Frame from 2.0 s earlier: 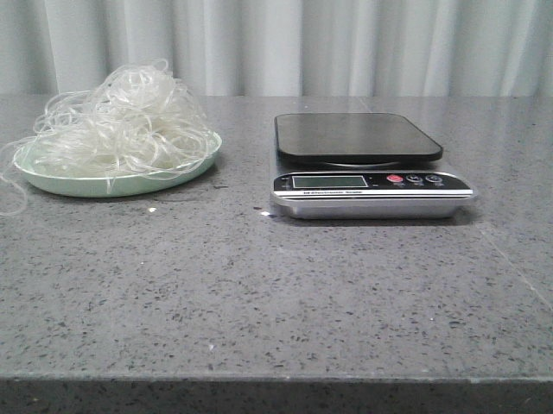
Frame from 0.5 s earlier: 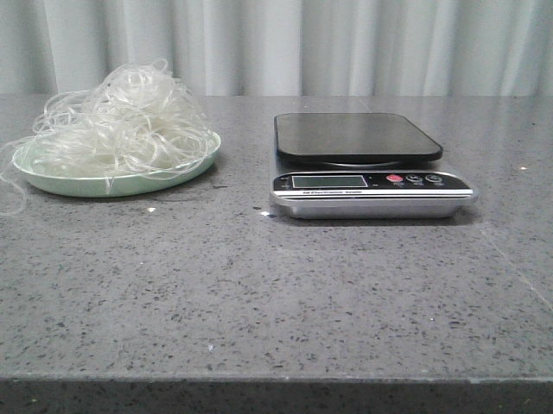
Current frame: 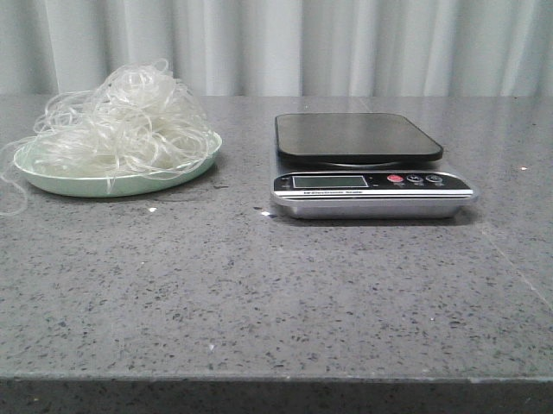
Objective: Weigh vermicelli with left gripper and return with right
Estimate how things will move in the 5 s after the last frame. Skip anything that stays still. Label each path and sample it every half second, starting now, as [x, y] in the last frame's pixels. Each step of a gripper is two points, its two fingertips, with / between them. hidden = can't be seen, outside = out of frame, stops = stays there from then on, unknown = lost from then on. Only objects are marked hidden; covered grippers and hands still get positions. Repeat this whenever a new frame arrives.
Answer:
white vermicelli bundle: [121, 128] [121, 128] [121, 128] [121, 128] [121, 135] [120, 100] [119, 53] [147, 10] [274, 32] [345, 99] [347, 107]
left gripper: outside outside outside [89, 83]/[162, 80] [96, 115]/[178, 120] outside outside outside outside [337, 51]/[383, 62] [340, 69]/[384, 79]

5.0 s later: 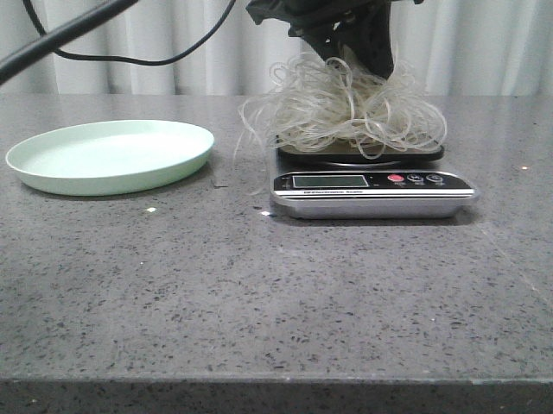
left gripper: [340, 69]/[385, 79] [324, 72]/[392, 84] outside outside outside outside outside outside outside outside outside

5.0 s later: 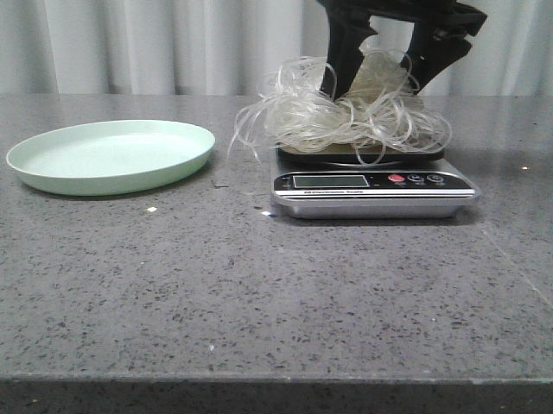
white vermicelli bundle: [349, 109] [345, 107] [337, 76] [211, 44] [110, 36] [121, 122] [120, 126] [123, 125] stops
right gripper: [329, 100]/[409, 93] [348, 96]/[395, 90] [345, 41]/[391, 34] outside outside [136, 89]/[177, 89] [130, 96]/[179, 101] [116, 86]/[186, 103] outside outside outside

